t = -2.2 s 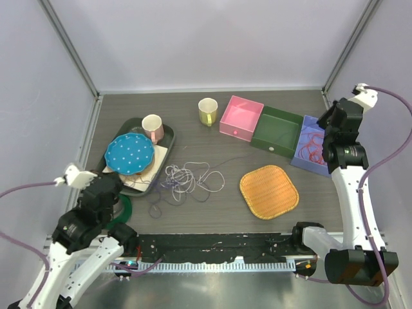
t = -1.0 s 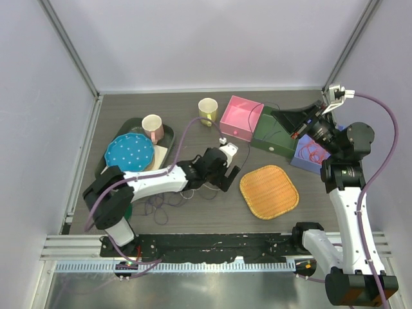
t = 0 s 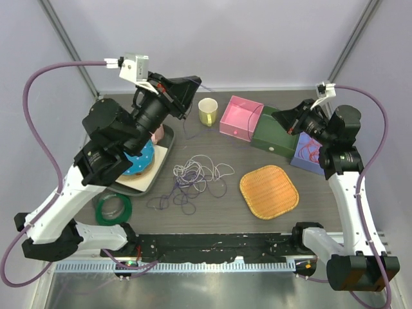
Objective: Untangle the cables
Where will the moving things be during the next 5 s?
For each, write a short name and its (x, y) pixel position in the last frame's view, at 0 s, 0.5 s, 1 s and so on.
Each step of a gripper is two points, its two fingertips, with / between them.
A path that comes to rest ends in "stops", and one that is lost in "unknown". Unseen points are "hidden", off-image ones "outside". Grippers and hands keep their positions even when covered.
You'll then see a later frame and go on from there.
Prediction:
thin black cable: (230, 114) (233, 129) (220, 154) (218, 187) (215, 198) (214, 201) (213, 209) (207, 208) (205, 207) (205, 207) (221, 191)
robot's left gripper: (203, 79)/(204, 79) (224, 107)/(225, 107) (219, 138)/(219, 138) (213, 154)/(213, 154) (213, 155)/(214, 155) (217, 174)/(217, 174) (214, 197)/(221, 196) (199, 188)/(220, 185) (158, 186)/(178, 177) (151, 189)/(171, 180) (155, 188)/(175, 178)
robot's right gripper: (274, 113)/(274, 113) (262, 117)/(262, 117) (225, 146)/(225, 146) (212, 170)/(214, 168) (205, 174)/(212, 167) (216, 183)/(230, 177) (219, 198)/(235, 191) (221, 200)/(238, 191) (205, 204)/(223, 193) (213, 201)/(219, 199) (221, 185)/(221, 185)

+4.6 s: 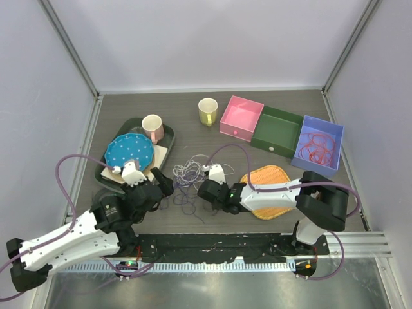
white cable: (200, 173) (200, 173) (200, 173) (200, 173) (200, 173) (200, 173) (200, 173) (196, 173) (199, 173) (210, 173) (215, 178)
thin black cable: (205, 207) (223, 189) (253, 111) (277, 114) (277, 121) (277, 127) (276, 132) stops
thin dark cable: (206, 187) (206, 187) (206, 187) (206, 187) (206, 187) (206, 187) (206, 187) (196, 186) (193, 179) (199, 165) (211, 152)
purple cable: (178, 195) (178, 195) (178, 195) (178, 195) (178, 195) (178, 195) (178, 195) (178, 195) (181, 196) (187, 199) (187, 198)
robot's left gripper: (151, 189)/(171, 180) (157, 188)/(177, 178) (166, 189)/(186, 180) (171, 188)/(191, 180) (171, 188)/(191, 181) (172, 187)/(192, 180) (171, 185)/(191, 177) (164, 182)/(183, 174) (162, 185)/(181, 177) (173, 183)/(192, 179) (190, 181)/(208, 183)
robot's right gripper: (216, 200)/(217, 200) (223, 176)/(223, 176) (269, 111)/(269, 111) (288, 107)/(288, 107) (278, 121)/(279, 122) (265, 119)/(281, 124) (215, 177)/(227, 168) (205, 193)/(215, 182) (206, 181)/(206, 181) (208, 139)/(208, 139) (217, 133)/(217, 133)

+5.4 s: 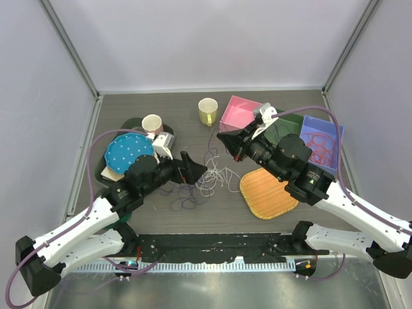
white cable: (214, 177) (215, 176) (215, 176) (215, 176) (212, 174) (202, 178) stops
thin dark cable: (212, 151) (215, 149) (218, 148) (219, 147) (222, 143) (238, 144) (239, 147) (235, 140) (234, 136) (233, 134) (230, 132)
purple cable: (184, 195) (186, 193) (188, 192) (189, 190) (189, 189) (186, 189) (184, 188) (183, 189) (183, 188) (183, 188) (183, 184)
robot's left gripper: (189, 163)/(207, 167) (202, 185)/(221, 193) (213, 176)/(237, 182) (215, 165)/(230, 166) (200, 175)/(201, 175) (166, 184)/(166, 184) (159, 191)/(166, 187) (178, 171)/(195, 171) (195, 161)/(212, 169) (203, 154)/(214, 159) (207, 148)/(207, 148)
robot's right gripper: (218, 134)/(219, 133) (226, 129)/(226, 129) (231, 127)/(232, 127) (233, 127)/(233, 127) (248, 120)/(248, 120) (300, 107)/(301, 108) (301, 105)/(301, 105) (269, 105)/(269, 105) (260, 109)/(260, 109) (254, 111)/(254, 111) (253, 113)/(253, 113)

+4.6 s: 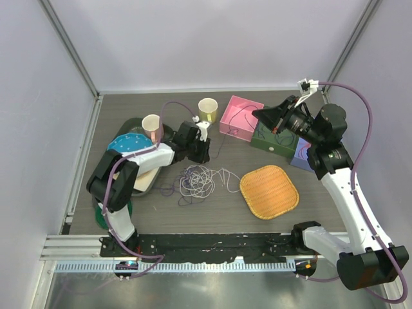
white cable: (203, 182) (206, 179) (212, 172) stops
thin dark cable: (232, 134) (227, 131) (218, 127) (223, 129) (248, 111) (283, 79) (284, 90) (282, 105) (278, 119) (274, 131) (275, 131)
purple cable: (183, 187) (187, 179) (202, 161) (200, 160) (200, 162) stops
robot's left gripper: (205, 157)/(209, 159) (204, 135)/(205, 135) (187, 108)/(188, 108) (193, 119)/(199, 119) (187, 141)/(207, 142) (184, 156)/(203, 155) (180, 165)/(199, 164) (179, 168)/(199, 165) (177, 172)/(196, 169) (181, 173)/(199, 170) (191, 175)/(199, 174)
robot's right gripper: (254, 112)/(254, 112) (252, 114)/(252, 114) (248, 118)/(248, 118) (227, 121)/(227, 121) (258, 79)/(258, 79) (287, 48)/(287, 48) (298, 61)/(299, 61) (293, 87)/(293, 87) (280, 110)/(286, 113) (248, 116)/(267, 117) (221, 161)/(239, 157)

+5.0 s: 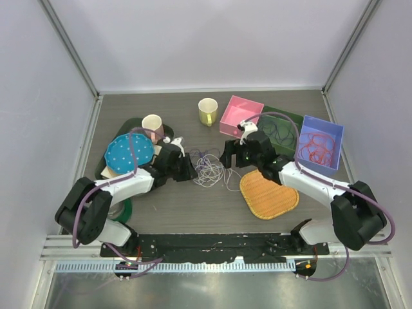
white cable: (212, 172) (210, 173) (206, 175) (205, 170) (206, 174) (207, 178) (207, 178) (207, 178) (206, 178) stops
purple cable: (203, 162) (200, 164) (199, 162) (218, 129) (234, 130) (220, 143) (215, 148) (213, 147) (210, 156) (208, 178) (206, 185)
robot's left gripper: (194, 175)/(197, 174) (187, 181)/(187, 181) (178, 186)/(178, 186) (157, 189)/(158, 188) (144, 191)/(158, 183) (179, 171)/(194, 171) (191, 154)/(202, 157) (201, 149)/(201, 149) (173, 159)/(173, 159) (157, 166)/(157, 165) (172, 153)/(172, 153)
robot's right gripper: (220, 159)/(238, 155) (193, 153)/(207, 142) (198, 154)/(198, 154) (228, 109)/(228, 109) (236, 112)/(236, 112) (214, 129)/(214, 129) (211, 133)/(211, 132) (211, 132)/(211, 132) (223, 128)/(224, 128) (211, 139)/(217, 131) (204, 162)/(208, 140)

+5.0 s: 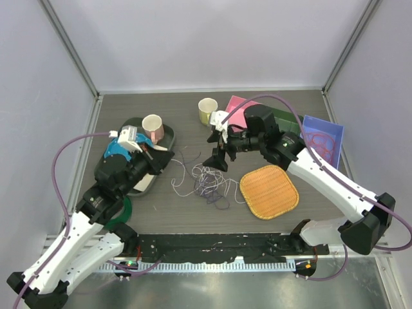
purple cable: (206, 185) (199, 180) (199, 180) (203, 169) (208, 148) (225, 143) (229, 145) (228, 155) (228, 151) (223, 145) (210, 155)
robot's left gripper: (172, 151)/(172, 151) (171, 132)/(171, 132) (172, 133)/(172, 133) (176, 164)/(191, 168) (191, 173)/(204, 175) (211, 158)/(231, 168) (208, 136)/(230, 142) (215, 119)/(238, 125) (202, 126)/(225, 130) (185, 157)/(207, 155) (177, 165)/(199, 163)
robot's right gripper: (203, 164)/(207, 141) (193, 178)/(199, 161) (185, 179)/(188, 173) (196, 134)/(196, 133) (211, 125)/(212, 125) (224, 127)/(224, 126) (223, 135)/(223, 134) (221, 146)/(221, 145) (233, 133)/(233, 132) (245, 95)/(246, 95) (282, 62)/(282, 62)

